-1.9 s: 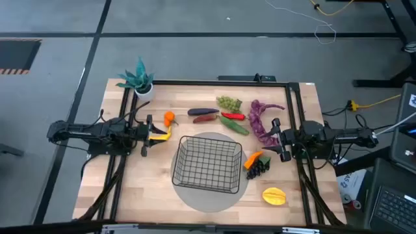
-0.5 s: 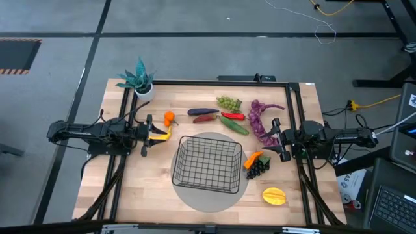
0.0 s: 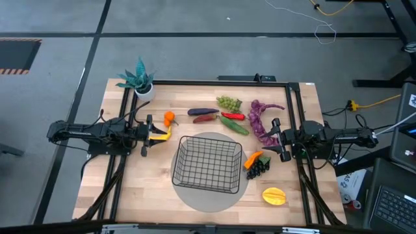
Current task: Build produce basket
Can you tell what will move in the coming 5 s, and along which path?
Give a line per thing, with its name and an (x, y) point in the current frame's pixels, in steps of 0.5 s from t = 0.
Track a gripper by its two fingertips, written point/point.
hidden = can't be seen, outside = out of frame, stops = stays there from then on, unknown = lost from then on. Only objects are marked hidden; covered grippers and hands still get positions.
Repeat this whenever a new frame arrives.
robot's right gripper: (262, 148)/(260, 138) (262, 147)/(260, 137) (264, 145)/(261, 136) (258, 141)/(256, 130) (232, 150)/(231, 142) (227, 155)/(227, 154) (230, 142)/(230, 142) (229, 144)/(229, 143) (262, 138)/(262, 137) (271, 133)/(271, 132) (257, 129)/(257, 128)

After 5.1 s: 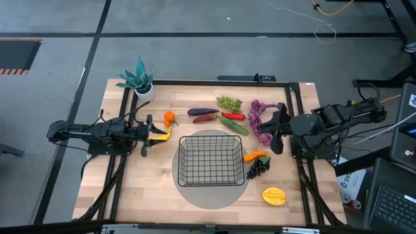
robot's right gripper: (257, 129)/(257, 128) (252, 130)/(252, 129) (248, 132)/(248, 131) (247, 133)/(247, 132) (250, 146)/(250, 145) (261, 144)/(262, 143) (265, 149)/(266, 148) stops

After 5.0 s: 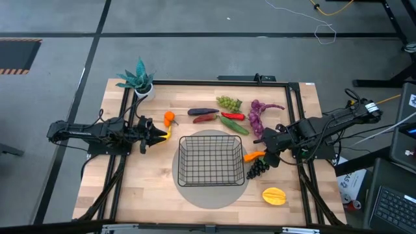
robot's left gripper: (167, 134)/(166, 139) (167, 134)/(166, 139) (167, 134)/(166, 139) (167, 134)/(166, 139) (167, 134)/(166, 139) (167, 134)/(166, 139) (166, 129)/(166, 134) (151, 133)/(153, 138) (157, 140)/(158, 146) (158, 139)/(159, 145) (159, 136)/(160, 142)
robot's right gripper: (265, 152)/(267, 147) (265, 152)/(267, 147) (267, 158)/(269, 153) (267, 158)/(269, 154) (267, 158)/(269, 154) (271, 170)/(272, 165) (273, 172)/(274, 167) (271, 170)/(273, 165) stops

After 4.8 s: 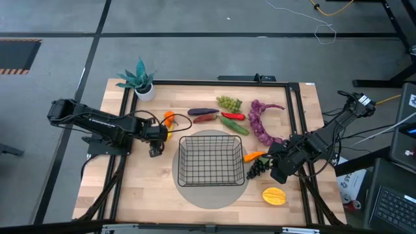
yellow banana: (159, 138) (160, 136) (161, 134) (162, 133) (158, 135) (158, 134) (172, 125) (186, 117) (195, 131) (204, 151) (212, 170)
robot's left gripper: (158, 138)/(160, 143) (161, 135)/(163, 141) (161, 132)/(163, 138) (160, 132)/(163, 140) (161, 134)/(163, 142) (161, 137)/(163, 140) (172, 129)/(173, 132) (187, 116)/(189, 120) (209, 135)/(210, 140) (214, 160)/(214, 165) (213, 163)/(214, 172)

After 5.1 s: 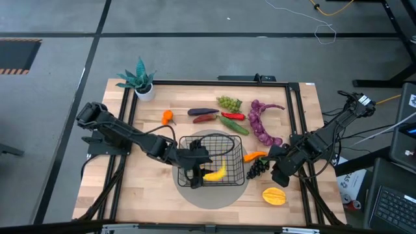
robot's left gripper: (213, 162)/(214, 171) (214, 160)/(215, 169) (214, 160)/(215, 169) (206, 147)/(206, 157) (192, 108)/(196, 116) (184, 84)/(189, 90) (189, 92)/(193, 97) (191, 101)/(193, 107) (195, 106)/(197, 112) (195, 108)/(196, 115) (194, 110)/(194, 117)
robot's right gripper: (272, 174)/(273, 169) (272, 174)/(273, 169) (272, 174)/(273, 169) (270, 172)/(272, 168) (260, 154)/(263, 149) (257, 138)/(260, 134) stops

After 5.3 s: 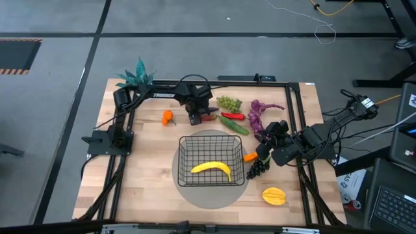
purple eggplant: (203, 110) hidden hidden hidden hidden (211, 146) (214, 148) (218, 150) stops
robot's left gripper: (194, 110)/(196, 116) (194, 110)/(196, 116) (194, 109)/(195, 113) (198, 104)/(199, 108) (191, 120)/(192, 124) (194, 142)/(194, 147) (199, 146)/(199, 151) (202, 146)/(203, 152) stops

